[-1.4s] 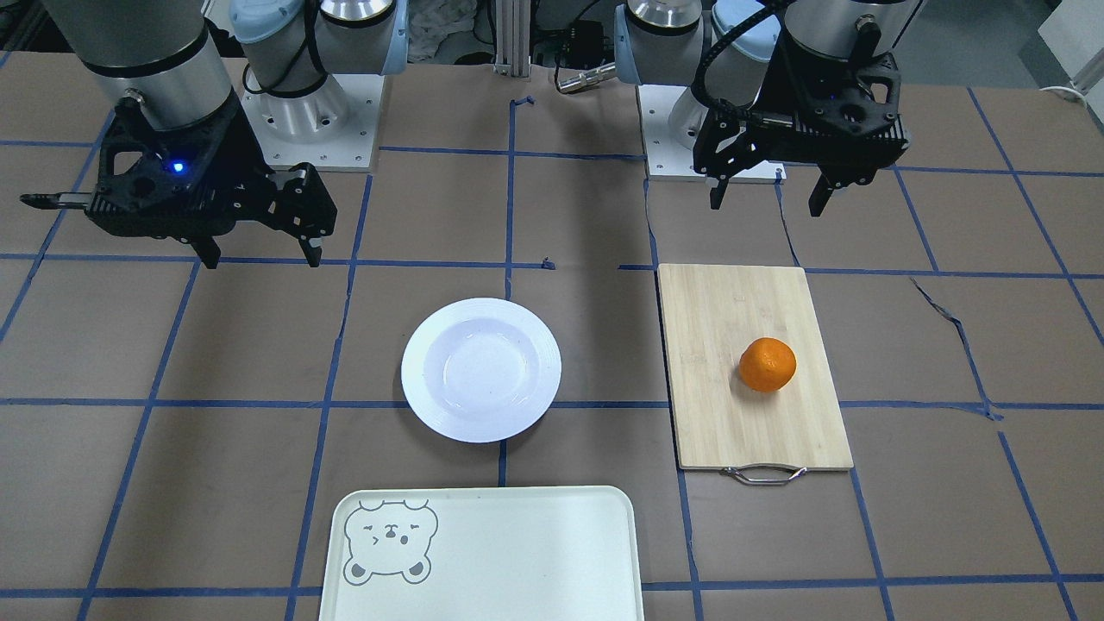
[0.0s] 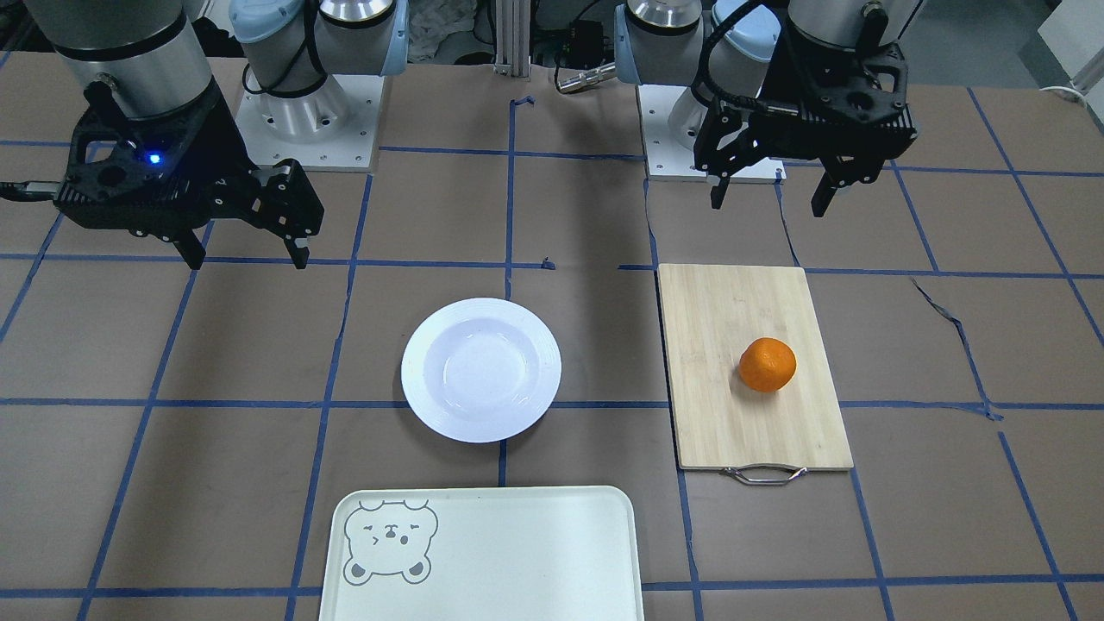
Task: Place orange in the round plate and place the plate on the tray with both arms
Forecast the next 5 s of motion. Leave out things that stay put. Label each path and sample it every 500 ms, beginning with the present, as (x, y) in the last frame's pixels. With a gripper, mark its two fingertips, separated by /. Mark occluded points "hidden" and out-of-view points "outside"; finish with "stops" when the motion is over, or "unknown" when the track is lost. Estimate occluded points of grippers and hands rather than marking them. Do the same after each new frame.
orange: (768, 364) (768, 364) (768, 364) (768, 364) (768, 364) (732, 362) (644, 359) (556, 355) (514, 355) (493, 358) (471, 361)
robot's left gripper: (813, 210)/(720, 203) (811, 218)/(720, 210) (811, 266)/(728, 260) (811, 338)/(741, 329) (802, 367)/(741, 353) (788, 375)/(741, 363) (754, 382)/(707, 377) (606, 355)/(558, 362) (500, 345)/(455, 357) (503, 347)/(445, 361) (560, 326)/(492, 339)

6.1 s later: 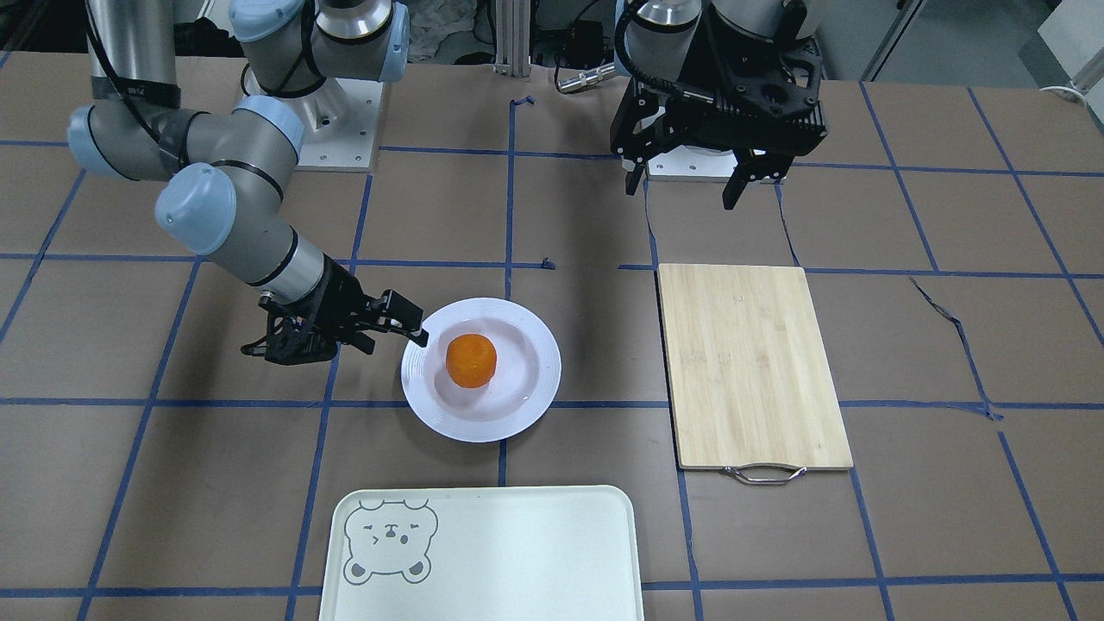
orange: (471, 361) (471, 361) (471, 361) (471, 361) (473, 361) (475, 361) (478, 360) (477, 358) (477, 354) (477, 388) (473, 446)
white round plate: (481, 369) (481, 369) (481, 369) (481, 369) (481, 369) (481, 369) (481, 369) (480, 366) (480, 364) (476, 400) (471, 459)
robot's left gripper: (721, 201)/(632, 188) (762, 237)/(668, 230) (775, 219)/(683, 214) stops
robot's right gripper: (426, 343)/(377, 350) (452, 347)/(407, 356) (452, 348)/(406, 357) (449, 351)/(403, 357) (441, 354)/(395, 357) (447, 350)/(402, 352) (456, 348)/(415, 351) (456, 349)/(425, 351) (445, 352)/(440, 353) (438, 367)/(435, 367) (436, 389)/(433, 388)

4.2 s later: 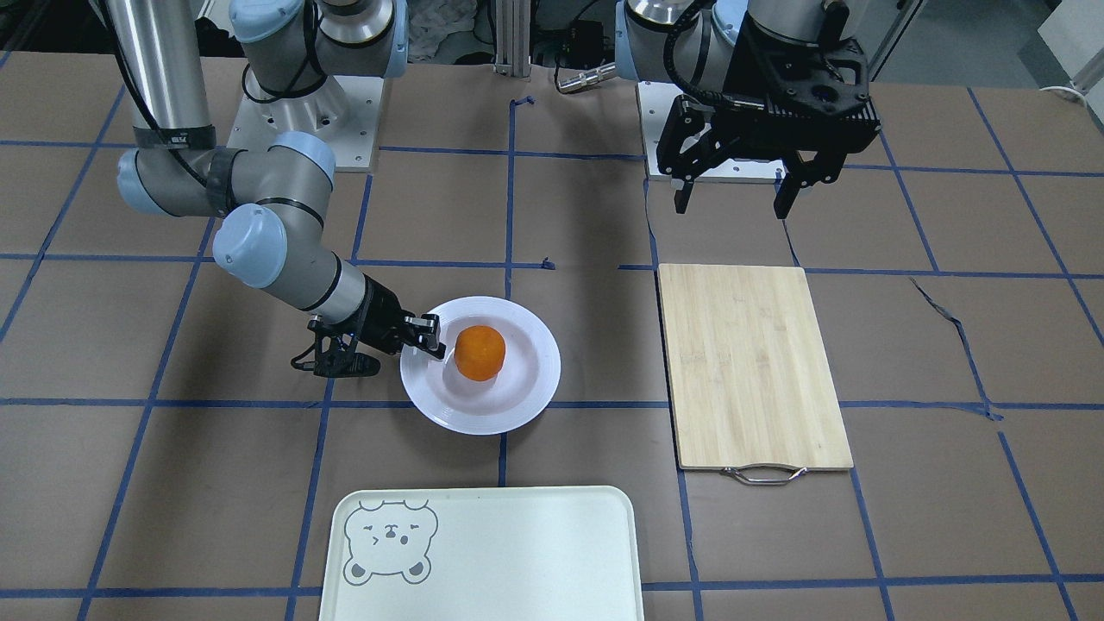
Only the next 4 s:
orange: (480, 352) (475, 410) (471, 468) (490, 533) (518, 589) (520, 592) stops
white round plate: (480, 364) (475, 423) (470, 482) (474, 533) (483, 570) stops
robot's right gripper: (443, 357)/(439, 357) (436, 371)/(433, 371) (432, 421)/(429, 420) (434, 532)/(430, 531) (439, 561)/(429, 557) (406, 568)/(361, 553) (318, 486)/(243, 471) (308, 328)/(215, 315) (302, 257)/(203, 251)

